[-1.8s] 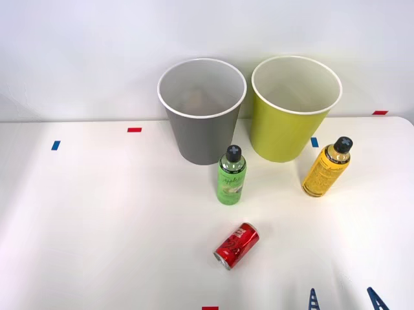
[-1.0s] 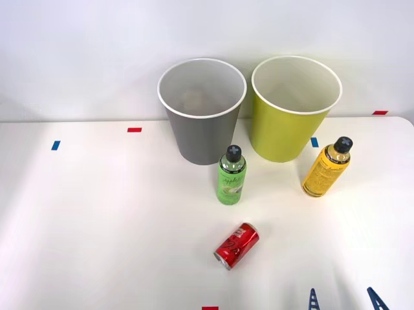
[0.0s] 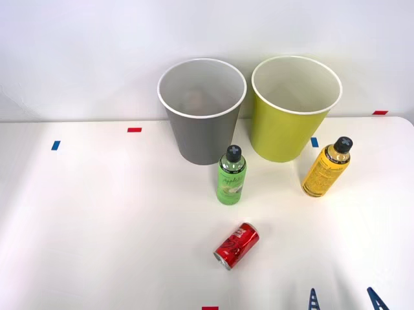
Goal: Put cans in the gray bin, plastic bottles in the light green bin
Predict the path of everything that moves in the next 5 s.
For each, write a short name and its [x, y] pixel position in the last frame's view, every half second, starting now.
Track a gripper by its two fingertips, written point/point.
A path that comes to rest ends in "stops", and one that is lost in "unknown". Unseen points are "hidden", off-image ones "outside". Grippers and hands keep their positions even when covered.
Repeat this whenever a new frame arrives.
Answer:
robot's right gripper: [316, 292]/[368, 291] [316, 292]/[368, 291] [316, 292]/[368, 291] [318, 298]/[372, 298] [322, 263]/[378, 266] [310, 224]/[359, 226] [301, 188]/[345, 187] [304, 166]/[346, 166] [308, 155]/[350, 157] [306, 152]/[347, 154] [313, 152]/[341, 153]

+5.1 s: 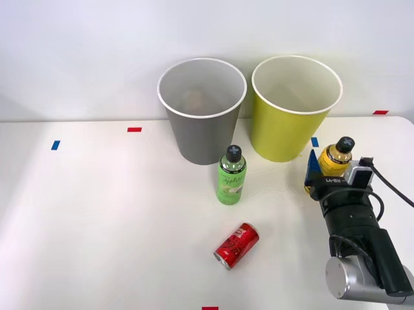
yellow plastic bottle: [329, 167] [336, 160] [343, 153] [349, 137] [351, 85] [328, 41] [313, 28] [301, 60] [273, 109] [281, 115] [289, 121]
robot's right gripper: [316, 152]/[339, 153] [322, 153]/[333, 154] [334, 157]/[345, 157] [336, 109]/[348, 111] [341, 56]/[353, 59] [322, 15]/[333, 19] [308, 7]/[319, 10] [303, 6]/[329, 12] outside/[335, 7] [319, 21]/[363, 30] [378, 79]/outside

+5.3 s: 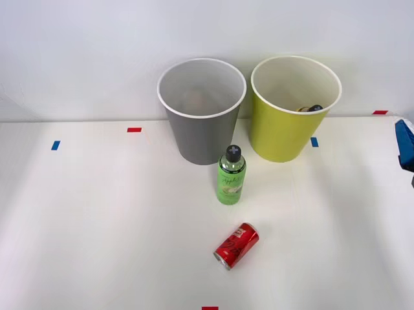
robot's right gripper: [403, 123]/outside [397, 161]/outside [391, 186]/outside [363, 213]/[413, 226] [342, 232]/[391, 239] [318, 248]/[366, 248] [291, 252]/[337, 246] [298, 260]/[349, 256] [307, 271]/[358, 269] stops

